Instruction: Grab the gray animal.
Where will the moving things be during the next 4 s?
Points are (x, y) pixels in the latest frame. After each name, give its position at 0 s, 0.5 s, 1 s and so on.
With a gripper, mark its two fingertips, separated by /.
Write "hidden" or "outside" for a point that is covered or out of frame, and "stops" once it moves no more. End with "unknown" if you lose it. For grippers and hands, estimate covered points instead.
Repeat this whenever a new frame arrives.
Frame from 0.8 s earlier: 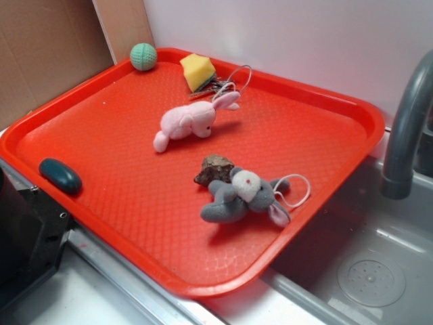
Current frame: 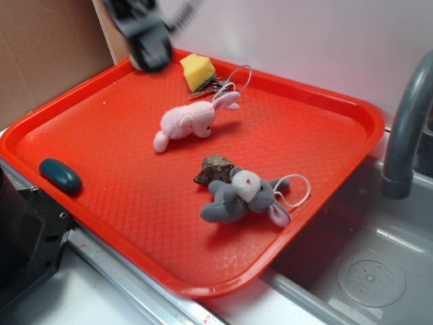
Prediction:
gray plush bunny: (242, 196) (254, 198) (266, 200) (275, 201) (272, 200) (269, 198) (265, 197) (225, 154) (184, 112)
robot's right gripper: (130, 37)/(151, 64) (188, 99)/(187, 148) (240, 141)/(228, 187) (292, 164)/(276, 203) (277, 118)/(254, 172) (260, 145)/(256, 198) (256, 177)/(260, 227) (280, 196)/(281, 234) (197, 124)/(200, 160)

